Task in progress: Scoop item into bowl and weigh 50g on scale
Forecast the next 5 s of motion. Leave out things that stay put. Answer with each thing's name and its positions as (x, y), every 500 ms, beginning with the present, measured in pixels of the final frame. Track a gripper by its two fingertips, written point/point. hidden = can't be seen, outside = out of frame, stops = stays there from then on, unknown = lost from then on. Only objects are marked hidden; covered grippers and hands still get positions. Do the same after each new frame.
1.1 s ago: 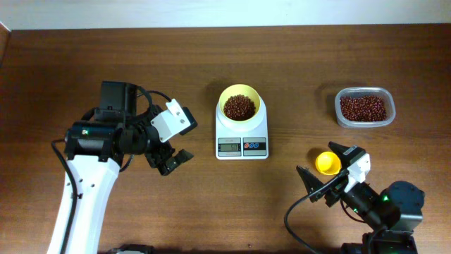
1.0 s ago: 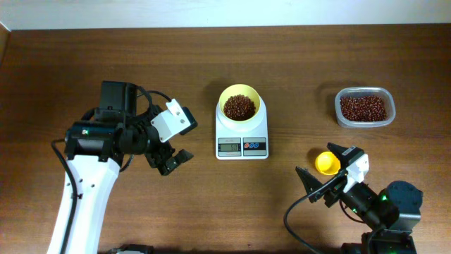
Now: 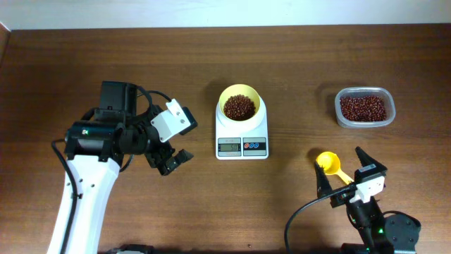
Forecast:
robot's left gripper: (174, 125)/(192, 157) (174, 125)/(192, 157) (174, 125)/(192, 157) (174, 125)/(192, 157) (174, 125)/(192, 157) (162, 143)/(188, 166) (140, 173)/(179, 192) (136, 186)/(177, 205) (134, 188)/(177, 206) (133, 150)/(173, 158) (138, 149)/(176, 157)
robot's right gripper: (317, 162)/(355, 149) (321, 156)/(358, 148) (327, 155)/(366, 151) stops

